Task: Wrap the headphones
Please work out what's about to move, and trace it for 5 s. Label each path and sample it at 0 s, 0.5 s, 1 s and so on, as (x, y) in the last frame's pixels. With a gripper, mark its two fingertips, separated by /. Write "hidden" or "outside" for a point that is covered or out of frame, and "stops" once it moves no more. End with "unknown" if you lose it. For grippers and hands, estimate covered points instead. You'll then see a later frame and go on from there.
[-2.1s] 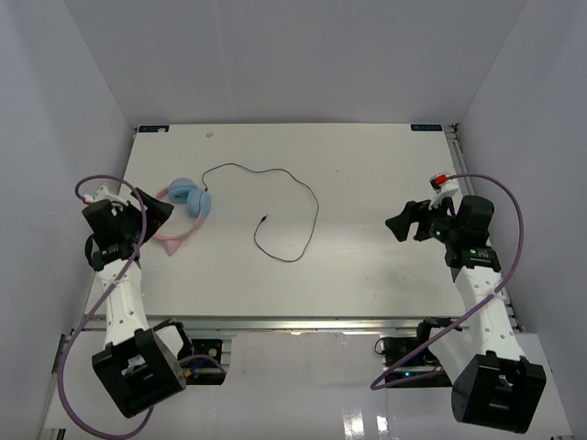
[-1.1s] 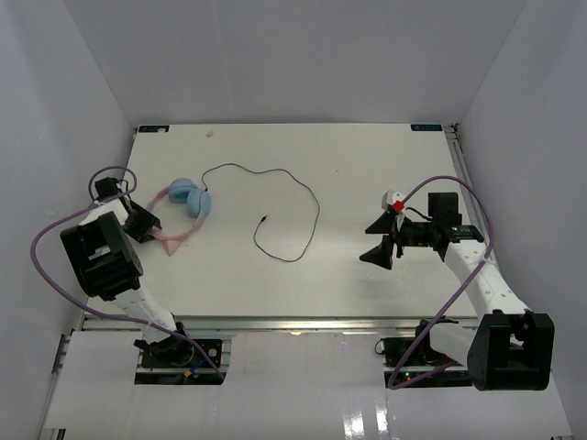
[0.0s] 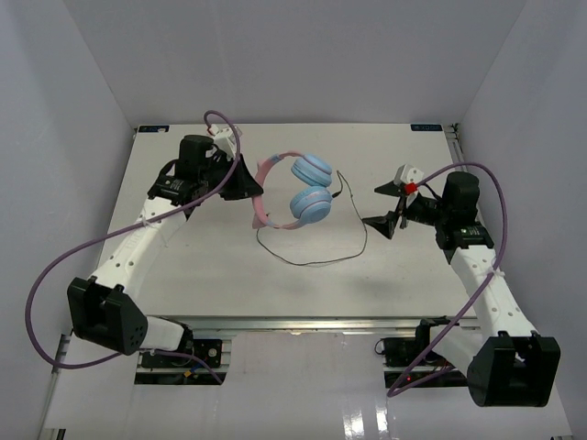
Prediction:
pink and blue cat-ear headphones: (293, 191) (297, 193) (291, 195) (292, 180) (297, 157) (311, 157) (328, 186) (333, 210) (338, 234) (339, 238) (338, 238)
thin black headphone cable: (320, 226) (320, 238) (319, 238) (316, 231) (315, 221) (322, 219) (332, 228) (334, 234) (334, 238) stops
robot's left gripper: (260, 190)/(261, 190) (265, 191)/(267, 191) (264, 190)/(265, 190) (272, 178)/(273, 178) (281, 168)/(282, 167) (277, 168)/(278, 168) (290, 189)/(291, 189) (300, 210)/(302, 211) (310, 216)/(312, 216) stops
robot's right gripper: (361, 218)/(373, 190) (334, 217)/(342, 186) (330, 221)/(334, 203) (328, 222)/(328, 221) (325, 228)/(325, 228) (342, 206)/(342, 206) (363, 199)/(363, 199) (362, 194)/(362, 194) (360, 196)/(360, 196) (356, 199)/(356, 199) (343, 205)/(343, 204)

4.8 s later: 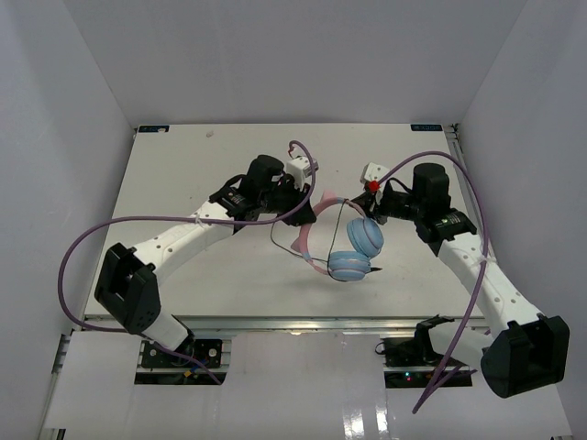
pink and blue cat-ear headphones: (339, 239) (337, 236) (345, 207) (351, 178) (351, 154) (346, 140) (333, 125) (314, 135) (313, 186) (322, 224) (326, 246)
thin black headphone cable: (332, 241) (331, 240) (335, 217) (341, 194) (345, 174) (345, 164) (338, 156) (323, 165) (318, 196) (328, 228) (330, 250)
robot's left gripper: (314, 218)/(316, 219) (314, 210)/(316, 211) (318, 191)/(319, 191) (316, 164)/(318, 164) (311, 147)/(313, 147) (304, 134)/(306, 134) (296, 128)/(298, 128) (266, 139)/(268, 139) (268, 186)/(270, 186) (291, 217)/(293, 217) (299, 227)/(300, 228)
robot's right gripper: (348, 204)/(348, 203) (338, 209)/(340, 201) (334, 226)/(335, 209) (336, 236)/(334, 217) (337, 236)/(334, 218) (338, 236)/(335, 221) (333, 232)/(333, 232) (328, 234)/(328, 234) (344, 222)/(344, 222) (353, 205)/(353, 204) (347, 214)/(348, 213)

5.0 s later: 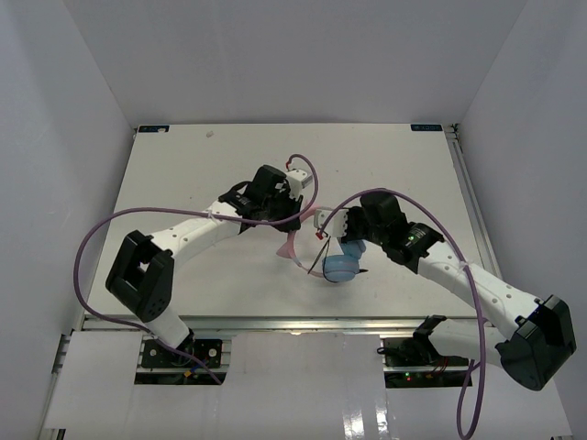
pink and blue cat-ear headphones: (326, 246) (326, 249) (326, 247) (332, 232) (334, 216) (335, 209) (330, 205) (326, 210) stops
thin black headphone cable: (330, 249) (330, 252) (329, 249) (334, 232) (336, 218) (332, 209) stops
robot's left gripper: (298, 226)/(300, 227) (301, 225)/(303, 227) (305, 223)/(306, 224) (307, 208)/(309, 209) (304, 198)/(305, 199) (301, 198)/(303, 199) (295, 207)/(297, 207) (296, 229)/(298, 228) (293, 236)/(294, 235) (294, 229)/(295, 228) (279, 233)/(301, 221)
robot's right gripper: (348, 213)/(348, 212) (349, 213)/(350, 209) (340, 220)/(341, 216) (338, 219)/(338, 215) (341, 216)/(341, 212) (343, 216)/(343, 216) (342, 232)/(342, 232) (338, 241)/(338, 241) (343, 235)/(343, 235) (358, 232)/(360, 233) (371, 226)/(380, 220)

